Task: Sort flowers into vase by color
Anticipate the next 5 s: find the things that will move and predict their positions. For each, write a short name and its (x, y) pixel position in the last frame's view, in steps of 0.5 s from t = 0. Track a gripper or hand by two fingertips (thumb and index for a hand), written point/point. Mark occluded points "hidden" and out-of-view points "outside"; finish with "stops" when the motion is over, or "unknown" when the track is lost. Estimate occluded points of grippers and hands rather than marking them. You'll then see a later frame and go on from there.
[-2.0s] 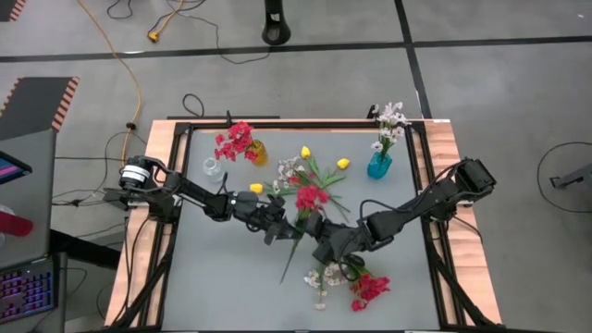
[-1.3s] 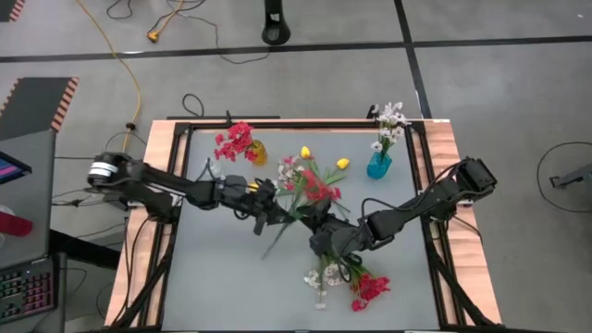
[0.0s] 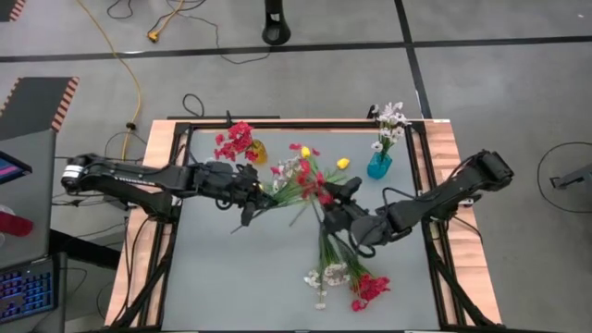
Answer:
red flower bunch with long green stem: (296, 186) (271, 161) (222, 105) (224, 59) (241, 64) (259, 70) (272, 76) (269, 84) (270, 90) (273, 97) (273, 99)
robot's left gripper: (277, 202)/(277, 202) (256, 180)/(256, 180) (225, 128)/(225, 128) (226, 80)/(226, 80) (245, 70)/(245, 70) (261, 86)/(261, 86) (271, 98)/(271, 98) (264, 107)/(264, 107) (264, 108)/(264, 108) (269, 114)/(269, 114) (265, 115)/(265, 115)
robot's right gripper: (317, 192)/(321, 182) (329, 185)/(335, 174) (318, 190)/(323, 177) (314, 184)/(318, 172) (315, 177)/(320, 165) stops

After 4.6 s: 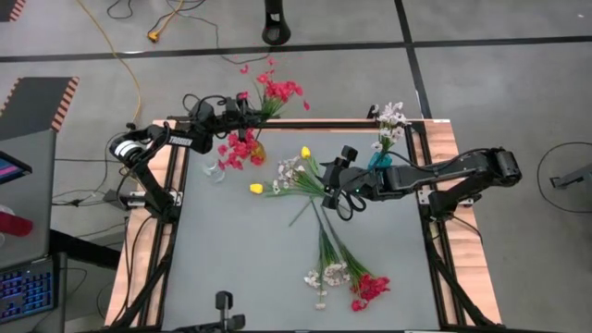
red flower bunch with long green stem: (274, 99) (273, 100) (275, 104) (275, 105) (271, 105) (279, 102) (289, 103) (292, 105) stops
robot's left gripper: (269, 114)/(269, 114) (265, 116)/(265, 116) (268, 116)/(268, 116) (268, 117)/(268, 117) (265, 120)/(265, 120) (265, 114)/(265, 118) (257, 106)/(259, 114) (256, 105)/(258, 113) (257, 106)/(259, 114) (257, 106)/(259, 114) (255, 101)/(257, 109)
robot's right gripper: (316, 177)/(320, 165) (316, 177)/(320, 165) (316, 177)/(320, 165) (316, 177)/(320, 165) (316, 176)/(320, 165) (316, 176)/(320, 165) (316, 176)/(320, 165) (315, 176)/(320, 164) (293, 173)/(299, 163) (277, 163)/(284, 154) (276, 158)/(284, 150)

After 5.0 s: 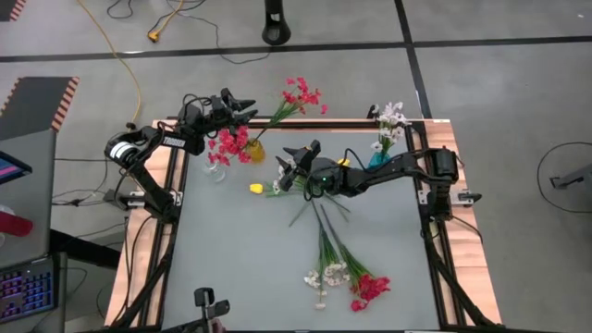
robot's left gripper: (255, 102)/(257, 110) (257, 93)/(259, 101) (266, 87)/(267, 93) (272, 79)/(272, 84) (270, 95)/(272, 101) (276, 105)/(278, 112) (276, 106)/(279, 113) (279, 109)/(282, 116) stops
robot's right gripper: (276, 158)/(284, 150) (276, 158)/(284, 150) (276, 158)/(284, 150) (276, 159)/(283, 151) (283, 161)/(290, 151) (294, 156)/(301, 146) stops

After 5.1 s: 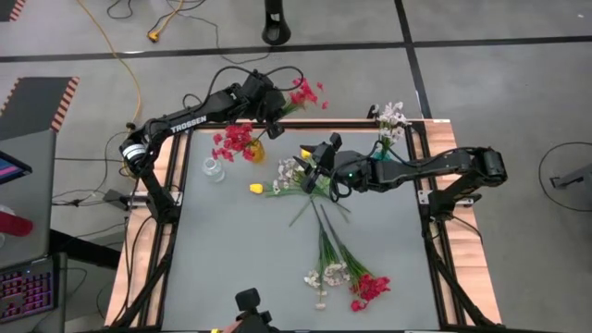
red flower bunch with long green stem: (292, 101) (291, 99) (290, 94) (287, 88) (280, 79) (268, 76) (261, 83) (260, 88) (260, 94) (263, 103) (268, 114)
robot's left gripper: (282, 112)/(282, 112) (281, 111)/(281, 111) (278, 105)/(278, 105) (274, 99)/(274, 99) (269, 95)/(269, 95) (258, 93)/(258, 93) (253, 103)/(253, 103) (254, 106)/(254, 106) (253, 109)/(253, 109) (250, 105)/(253, 109) (231, 95)/(237, 100)

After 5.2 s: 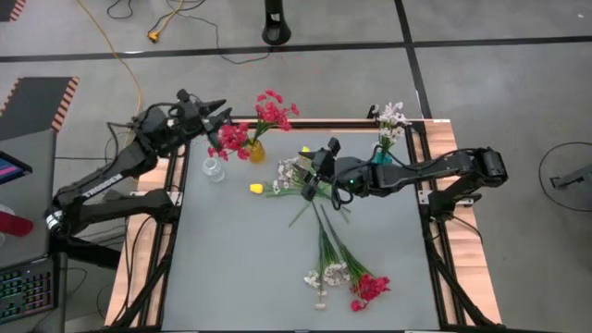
pale pinkish-white flower bunch: (300, 180) (300, 180) (300, 180) (300, 180) (300, 180) (302, 178) (299, 183) (312, 173) (325, 164) (342, 161) (359, 160)
robot's left gripper: (225, 101)/(230, 108) (231, 150)/(232, 157) (252, 192)/(251, 200) (262, 203)/(261, 210) (269, 207)/(269, 215) (271, 208)/(271, 216) (271, 208)/(271, 216) (271, 208)/(271, 215) (273, 207)/(273, 214) stops
robot's right gripper: (292, 166)/(299, 155) (295, 184)/(300, 173) (307, 198)/(313, 188) (306, 192)/(312, 183) (306, 189)/(311, 180) (307, 187)/(311, 181) (306, 192)/(307, 190) (303, 182)/(305, 180) (329, 174)/(330, 172) (353, 167)/(355, 166) (340, 167)/(341, 164)

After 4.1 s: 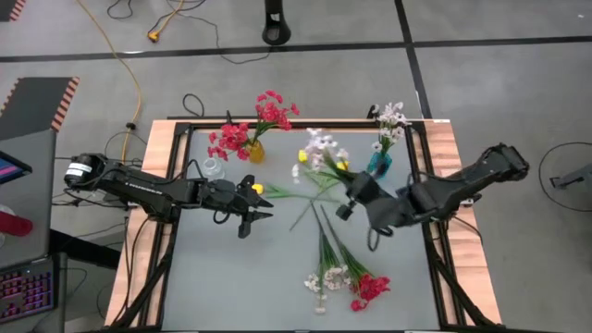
pale pinkish-white flower bunch: (327, 162) (345, 161) (363, 160) (388, 151) (387, 142) (385, 139) (383, 136) (384, 132) (388, 127) (392, 129) (397, 136)
human hand: outside outside outside outside outside outside outside (579, 12)/(570, 11) (553, 37)/(544, 38) outside outside
robot's right gripper: (337, 173)/(339, 171) (340, 173)/(341, 170) (350, 168)/(351, 165) (381, 156)/(383, 154) (380, 146)/(381, 144) (383, 144)/(385, 142) (374, 147)/(376, 145) (379, 140)/(381, 138) (382, 135)/(386, 132) (381, 139)/(394, 132) (393, 143)/(407, 138)

